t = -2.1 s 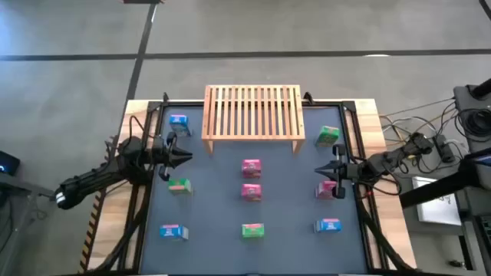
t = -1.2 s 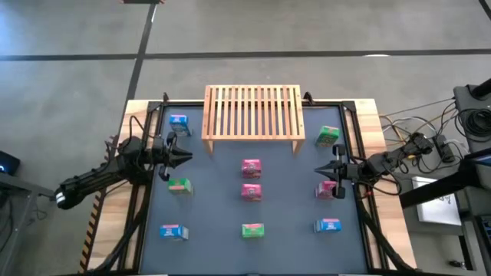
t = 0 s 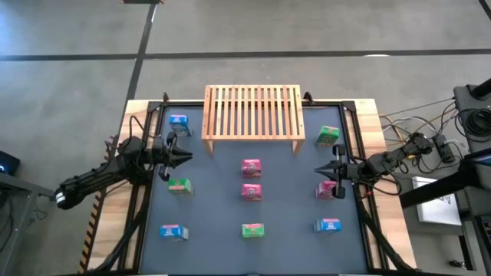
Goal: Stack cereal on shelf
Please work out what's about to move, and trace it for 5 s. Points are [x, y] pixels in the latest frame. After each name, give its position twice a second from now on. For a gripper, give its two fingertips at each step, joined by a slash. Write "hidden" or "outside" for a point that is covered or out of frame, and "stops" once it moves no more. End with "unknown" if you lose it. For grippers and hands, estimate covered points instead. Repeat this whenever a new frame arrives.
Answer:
robot's left gripper: [193, 155]/[193, 157] [193, 155]/[193, 157] [193, 155]/[193, 157] [193, 155]/[193, 157] [193, 155]/[193, 157] [193, 155]/[193, 157] [192, 154]/[192, 156] [191, 150]/[191, 152] [176, 121]/[180, 125] [173, 112]/[184, 119] [171, 111]/[184, 115]

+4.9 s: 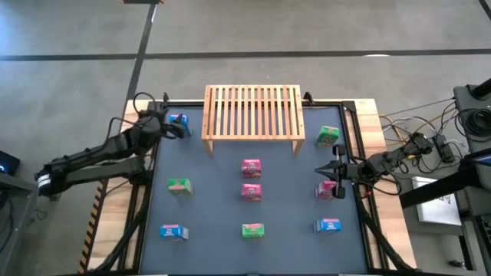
robot's left gripper: [170, 110]/[182, 114] [170, 111]/[187, 117] [166, 119]/[183, 122] [169, 117]/[186, 121] [173, 118]/[190, 122] [171, 114]/[189, 119] [169, 120]/[187, 123] [174, 121]/[191, 124] [176, 122]/[193, 126] [175, 117]/[191, 128] [179, 112]/[188, 130]

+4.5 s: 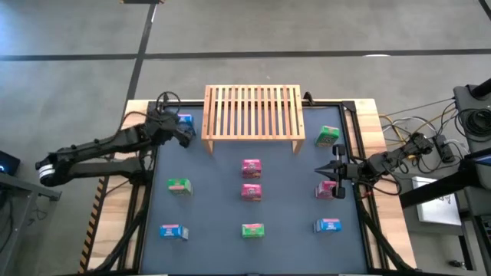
blue cereal box: [185, 125] [185, 125] [185, 125] [185, 125] [186, 126] [184, 114] [189, 99] [201, 91] [211, 86] [217, 84] [217, 85]
robot's left gripper: [175, 117]/[191, 128] [179, 112]/[188, 130] [177, 110]/[184, 127] [181, 115]/[185, 130] [182, 119]/[185, 128] [181, 112]/[183, 118] [181, 91]/[184, 97] [197, 87]/[199, 94] [207, 80]/[208, 86] [214, 79]/[214, 85] [214, 80]/[215, 87]

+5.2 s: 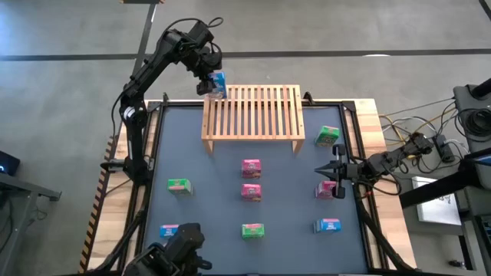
robot's left gripper: [214, 79]/[215, 88] [210, 77]/[211, 87] [198, 72]/[201, 83] [199, 77]/[203, 87] [195, 86]/[201, 94] [200, 85]/[210, 97] [203, 83]/[213, 93] [204, 83]/[212, 93] [208, 87]/[214, 96] [209, 88]/[214, 96] [198, 94]/[204, 102]

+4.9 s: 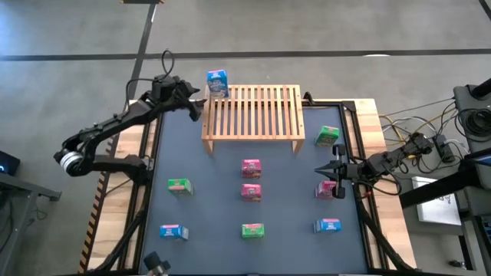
robot's left gripper: [200, 92]/[206, 100] [192, 116]/[196, 126] [199, 151]/[199, 163] [202, 170]/[202, 182] [213, 170]/[213, 178] [214, 159]/[215, 163] [220, 159]/[221, 162] [220, 153]/[220, 156] [223, 155]/[224, 158] stops
robot's right gripper: [313, 172]/[313, 172] [313, 172]/[313, 172] [314, 172]/[314, 172] [313, 172]/[313, 172] [314, 171]/[314, 171] [321, 165]/[321, 165] [311, 185]/[311, 185] [321, 217]/[321, 217] [331, 221]/[331, 220] [330, 228]/[328, 217] [330, 231]/[330, 216]

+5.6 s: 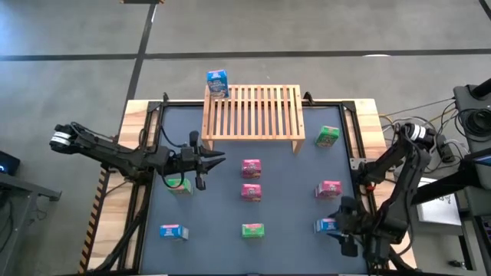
blue cereal box: [328, 225] [328, 227] [323, 223] [303, 198] [277, 167] [259, 155] [251, 150] [250, 149] [248, 147] [233, 134] [213, 111]
robot's left gripper: [225, 154]/[226, 158] [225, 154]/[226, 158] [225, 155]/[226, 159] [217, 155]/[217, 161] [216, 134]/[218, 151] [227, 137]/[228, 154] [240, 142]/[239, 162] [245, 139]/[246, 158] [245, 144]/[246, 153] [229, 127]/[231, 136] [212, 106]/[213, 113]
robot's right gripper: [330, 237]/[330, 221] [331, 236]/[331, 226] [330, 232]/[330, 226] [308, 205]/[308, 197] [271, 167]/[271, 160] [258, 153]/[258, 147] [252, 153]/[253, 146] [252, 153]/[252, 146] [252, 154]/[252, 144] [263, 150]/[264, 136] [277, 154]/[278, 142]

